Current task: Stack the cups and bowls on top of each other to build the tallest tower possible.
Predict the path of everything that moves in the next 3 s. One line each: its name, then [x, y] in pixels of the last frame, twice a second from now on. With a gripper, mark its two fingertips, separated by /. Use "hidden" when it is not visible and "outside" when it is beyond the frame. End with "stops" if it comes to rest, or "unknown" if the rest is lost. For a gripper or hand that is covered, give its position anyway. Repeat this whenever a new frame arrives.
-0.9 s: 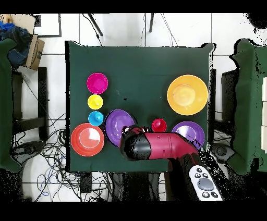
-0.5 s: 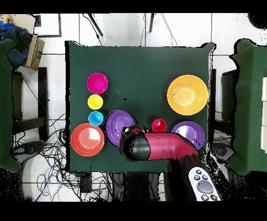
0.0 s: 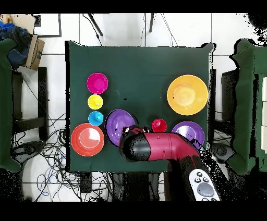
purple bowl: [121, 128] [122, 125] [124, 122] [125, 120] [126, 119] [127, 117] [128, 115]
gripper: [136, 128]/[136, 128] [137, 124]/[137, 124] [139, 122]/[139, 122] [140, 119]/[140, 119] [140, 118]/[140, 118] [142, 116]/[142, 116] [143, 114]/[143, 114]

